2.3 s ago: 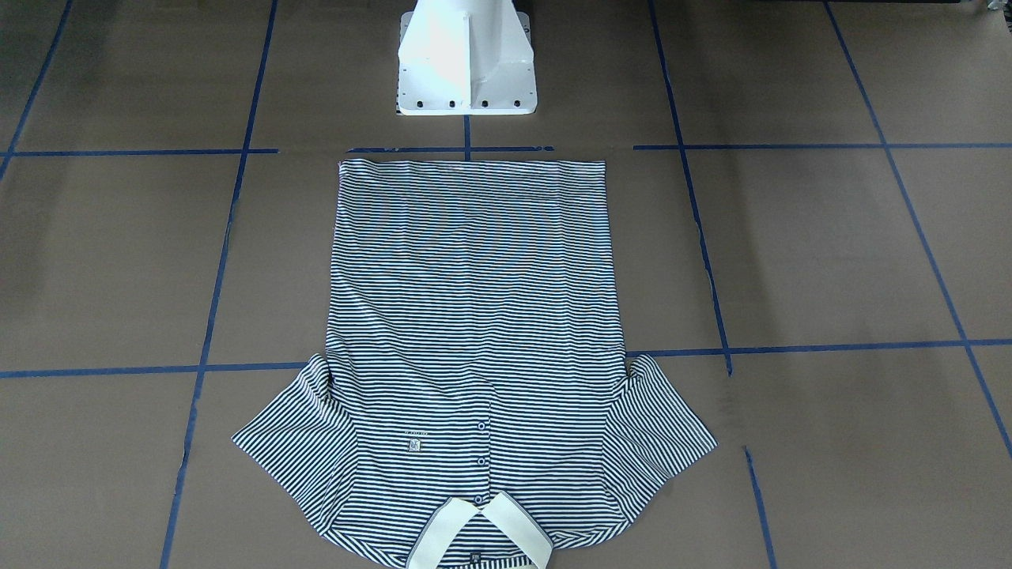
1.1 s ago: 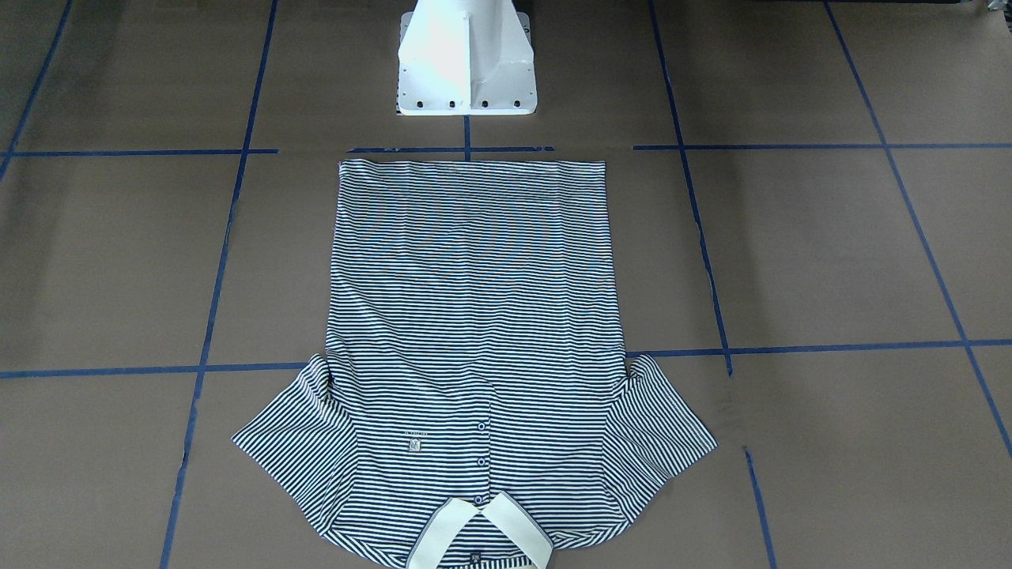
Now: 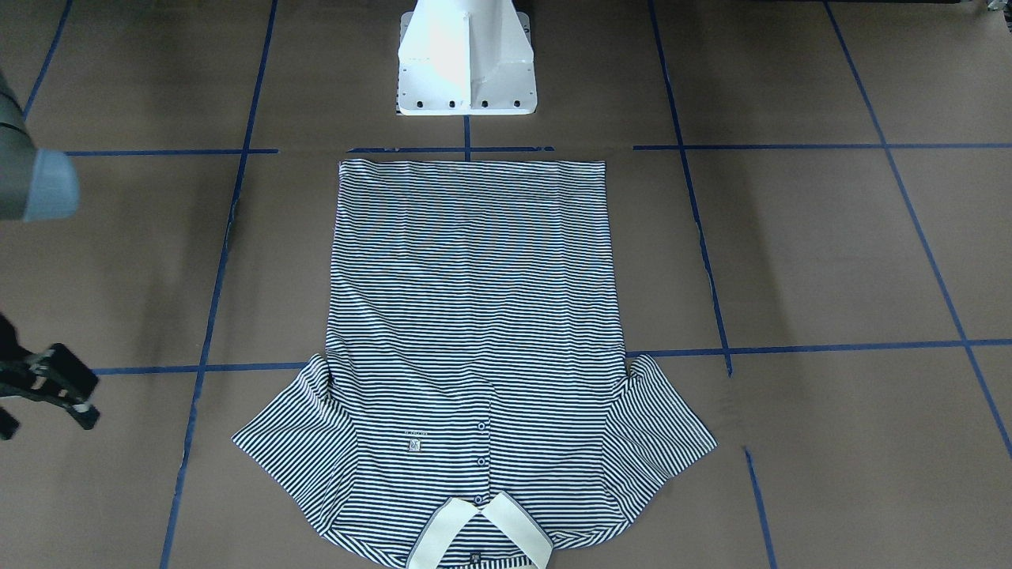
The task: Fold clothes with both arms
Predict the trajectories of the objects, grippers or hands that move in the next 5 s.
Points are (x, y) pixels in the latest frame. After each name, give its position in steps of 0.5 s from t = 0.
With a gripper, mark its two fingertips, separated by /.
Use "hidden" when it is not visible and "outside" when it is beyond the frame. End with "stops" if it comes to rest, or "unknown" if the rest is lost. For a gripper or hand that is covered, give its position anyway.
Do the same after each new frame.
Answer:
robot's right gripper: (86, 421)/(10, 432) (264, 429)/(206, 432) (261, 446)/(213, 447) (259, 448)/(214, 448) (265, 445)/(220, 445) (273, 439)/(231, 440) (266, 441)/(249, 442) (258, 435)/(258, 435) (248, 441)/(229, 442) (248, 441)/(220, 441) (255, 437)/(228, 437)

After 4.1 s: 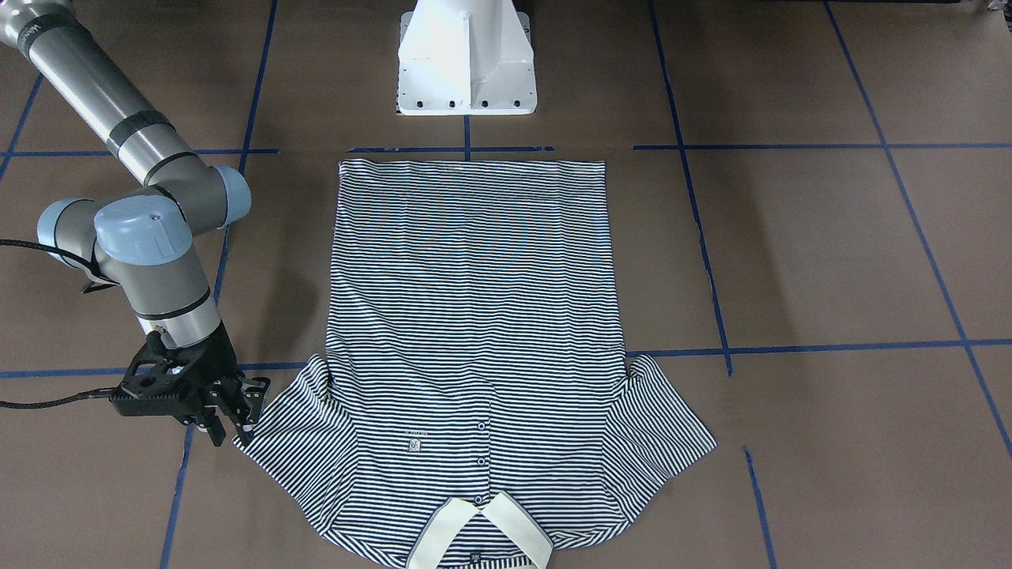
robot's right gripper: (250, 441)/(225, 442) (248, 440)/(221, 440) (256, 436)/(229, 436) (259, 433)/(233, 434) (256, 433)/(235, 434) (245, 438)/(243, 438) (260, 445)/(259, 445) (339, 423)/(339, 423) (394, 422)/(394, 422) (429, 437)/(406, 429) (411, 441)/(337, 432)

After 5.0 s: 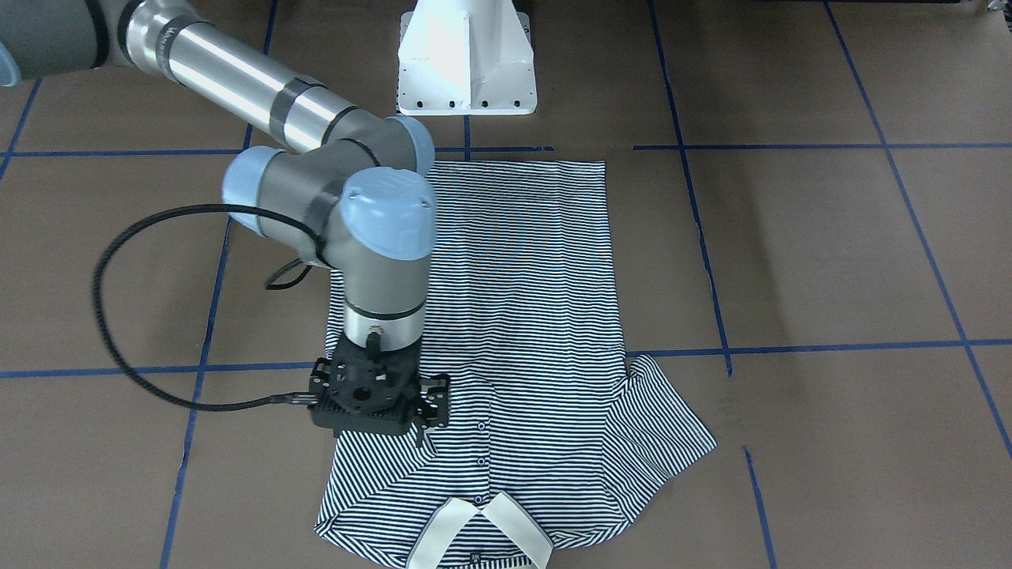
robot's left gripper: outside outside/(944, 286) (817, 389)/(767, 382) (756, 448)/(720, 451) (746, 463)/(710, 461) (727, 463)/(691, 459) (717, 457)/(684, 453) (718, 455)/(685, 451) (716, 452)/(685, 448) (713, 448)/(685, 445) (692, 447)/(691, 447)
robot's right gripper: (418, 441)/(344, 431) (215, 413)/(128, 424) (135, 364)/(54, 381) (130, 357)/(49, 373) stops

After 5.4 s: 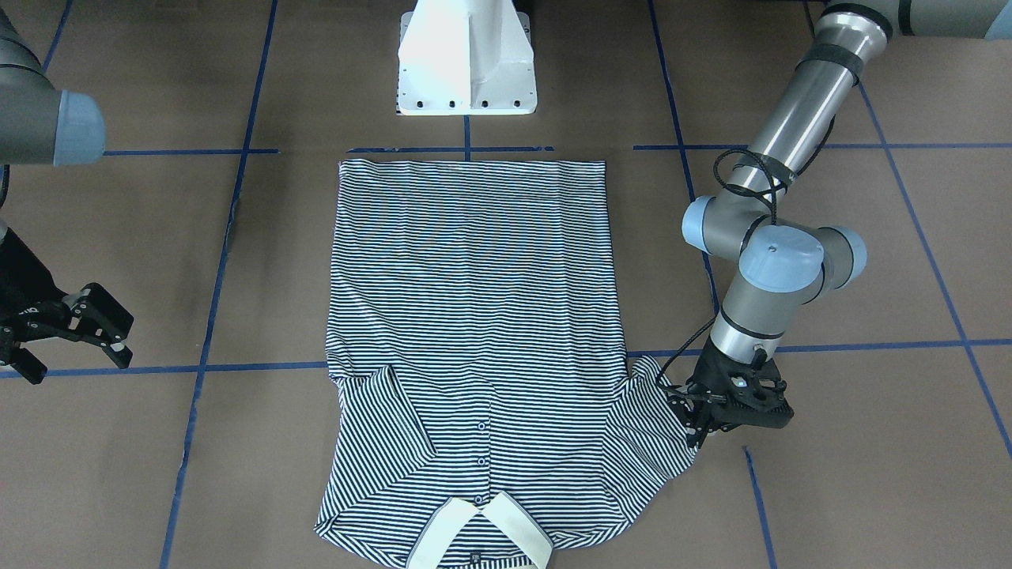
robot's left gripper: (668, 442)/(666, 442) (574, 421)/(572, 421) (563, 423)/(541, 424) (588, 371)/(526, 361) (609, 260)/(550, 244) (613, 199)/(563, 192) (604, 179)/(573, 178) (600, 168)/(573, 167) (601, 168)/(574, 167) stops
robot's right gripper: (127, 363)/(48, 378) (128, 363)/(49, 377) (140, 362)/(62, 377) (210, 327)/(143, 334) (303, 225)/(249, 226) (334, 174)/(287, 173) (340, 169)/(293, 167) stops

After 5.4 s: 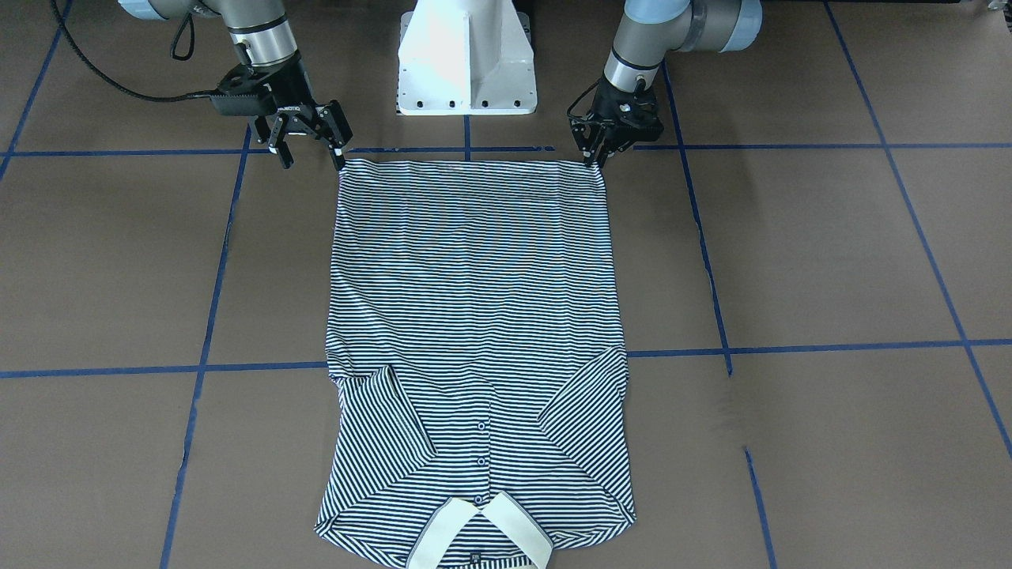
robot's left gripper: (598, 168)/(584, 167) (593, 169)/(589, 169) (594, 170)/(593, 170) (593, 171)/(592, 171) (589, 170)/(588, 170) (580, 168)/(579, 168) (579, 168)/(578, 168) (580, 169)/(579, 169) (580, 169)/(579, 169) (579, 168)/(578, 168) (575, 159)/(574, 159)
robot's right gripper: (342, 169)/(293, 167) (342, 168)/(294, 167) (354, 164)/(308, 163) (365, 162)/(329, 156) (367, 159)/(329, 153) (365, 167)/(332, 161) (362, 168)/(337, 163) (365, 165)/(340, 160) (365, 165)/(342, 161) (350, 172)/(349, 172) (339, 159)/(339, 159)

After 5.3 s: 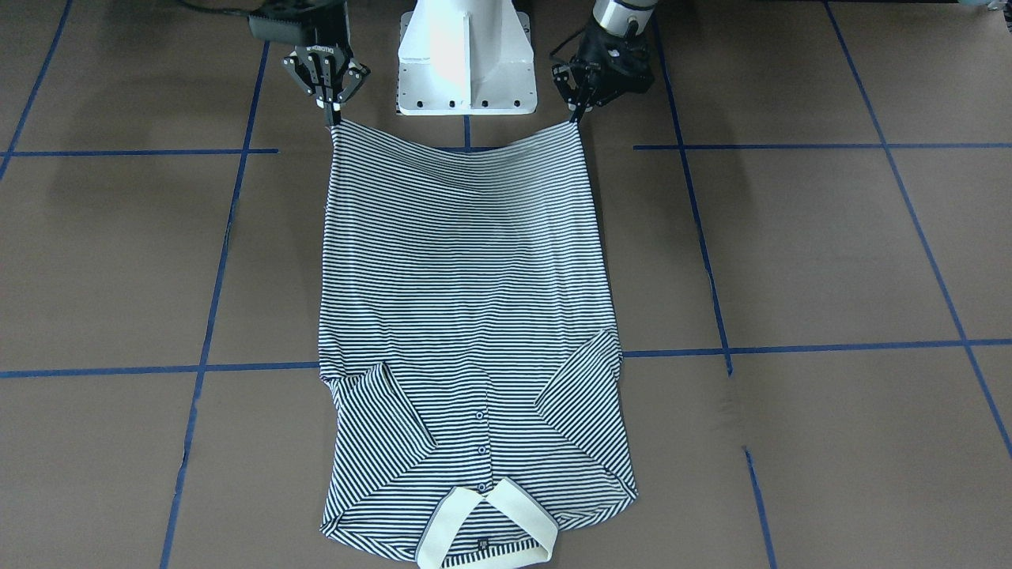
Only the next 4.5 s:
striped polo shirt: (470, 352) (468, 273) (471, 286) (475, 314) (479, 344) (480, 361) stops
robot's left gripper: (571, 123)/(570, 123) (574, 36)/(573, 35) (595, 96)/(594, 96) (635, 207)/(633, 207) (641, 343)/(639, 343) (645, 404)/(644, 404) (641, 412)/(639, 412) (665, 367)/(624, 362) (642, 289)/(591, 281) (616, 275)/(587, 273)
robot's right gripper: (336, 122)/(336, 122) (318, 49)/(318, 49) (294, 68)/(294, 68) (304, 187)/(304, 187) (325, 323)/(324, 323) (324, 412)/(323, 412) (319, 420)/(318, 420) (329, 420)/(295, 412) (331, 410)/(266, 401) (330, 410)/(265, 402)

